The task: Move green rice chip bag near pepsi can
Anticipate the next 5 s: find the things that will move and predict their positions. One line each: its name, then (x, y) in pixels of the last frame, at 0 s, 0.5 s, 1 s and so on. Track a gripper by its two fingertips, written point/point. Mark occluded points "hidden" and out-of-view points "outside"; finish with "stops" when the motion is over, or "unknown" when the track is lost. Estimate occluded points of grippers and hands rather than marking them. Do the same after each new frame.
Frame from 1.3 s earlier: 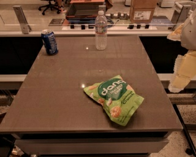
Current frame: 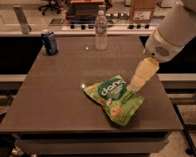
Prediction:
green rice chip bag: (115, 98) (115, 98) (115, 98) (114, 99) (113, 100) (113, 100) (112, 98) (111, 92) (100, 81) (86, 70) (74, 62)
robot gripper: (131, 90)/(145, 52) (117, 97)/(132, 62) (107, 109)/(125, 75) (105, 119)/(123, 86) (108, 118)/(121, 93) (111, 116)/(119, 101) (111, 113)/(117, 103) (110, 106)/(115, 98) (101, 95)/(106, 86) (88, 84)/(94, 76) (76, 75)/(81, 67)

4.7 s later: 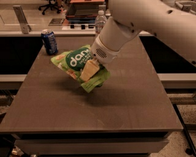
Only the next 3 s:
green rice chip bag: (81, 67) (72, 60) (66, 57) (67, 56) (67, 55) (69, 56) (70, 59)
robot gripper: (83, 80)/(89, 73) (74, 73)/(78, 66) (68, 68)/(72, 62) (69, 66)/(73, 60) (69, 65)/(73, 59) (69, 66)/(74, 56) (66, 69)/(76, 51)

